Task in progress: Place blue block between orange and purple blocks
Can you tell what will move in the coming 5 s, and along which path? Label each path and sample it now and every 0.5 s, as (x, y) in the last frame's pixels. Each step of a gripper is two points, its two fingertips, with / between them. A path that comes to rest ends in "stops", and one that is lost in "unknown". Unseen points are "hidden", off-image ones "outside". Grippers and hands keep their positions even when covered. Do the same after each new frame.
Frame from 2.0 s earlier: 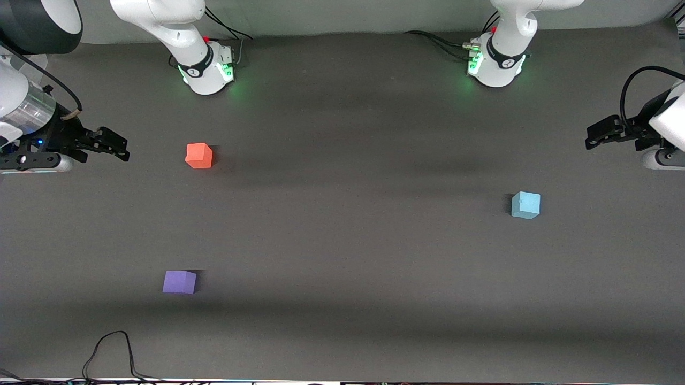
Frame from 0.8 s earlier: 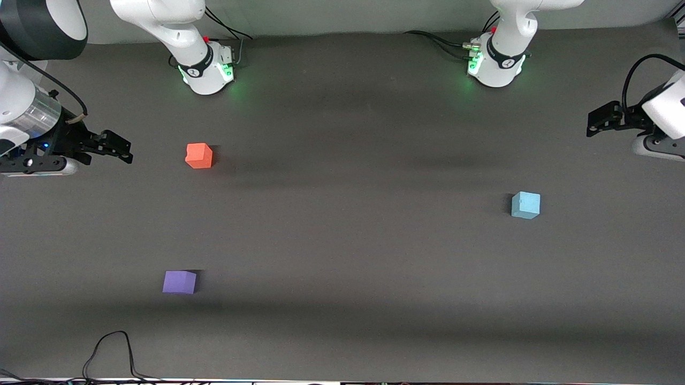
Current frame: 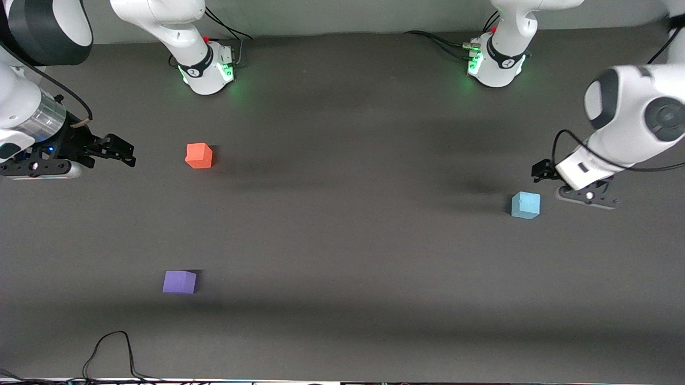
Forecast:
light blue block: (526, 205) (526, 205) (525, 205) (523, 204) (504, 196) (475, 187) (372, 181) (344, 185) (344, 185) (344, 185) hidden
robot's left gripper: (536, 180)/(571, 186) (517, 197)/(547, 204) (511, 201)/(540, 209) (516, 202)/(533, 207) (540, 195)/(560, 200) (467, 181)/(489, 181) (351, 180)/(370, 179) (336, 182)/(351, 180) (332, 187)/(361, 184) (393, 163)/(431, 161) (575, 174)/(618, 174)
robot's right gripper: (95, 164)/(133, 163) (98, 165)/(135, 164) (99, 166)/(136, 165) (99, 166)/(136, 165) (100, 166)/(137, 165) (123, 171)/(159, 169) (173, 188)/(208, 186) (191, 199)/(224, 197) (200, 202)/(232, 202) (261, 194)/(294, 194) (319, 190)/(347, 192)

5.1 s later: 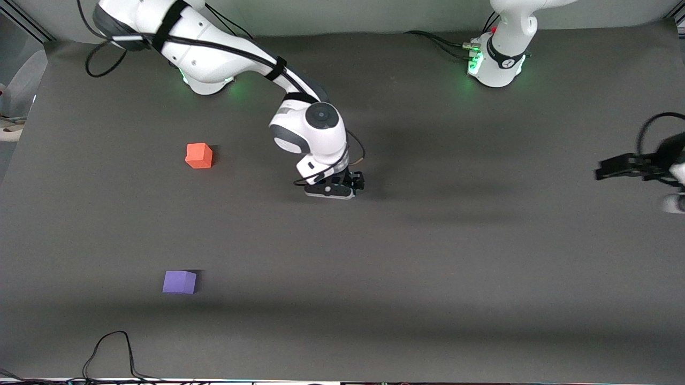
light blue block: hidden (345, 185) (307, 193) (268, 201) (228, 210) (185, 212) (189, 211) stops
robot's left gripper: (599, 175)/(643, 176) (621, 175)/(665, 176) (608, 167)/(656, 169) (597, 150)/(644, 153) stops
robot's right gripper: (325, 189)/(353, 192) (335, 182)/(362, 184) (335, 186)/(351, 188) (299, 197)/(316, 200) (221, 206)/(239, 208) (174, 210)/(191, 211) (183, 208)/(199, 209) (183, 210)/(203, 210) (156, 208)/(185, 210) (111, 175)/(146, 178) (75, 160)/(113, 159)

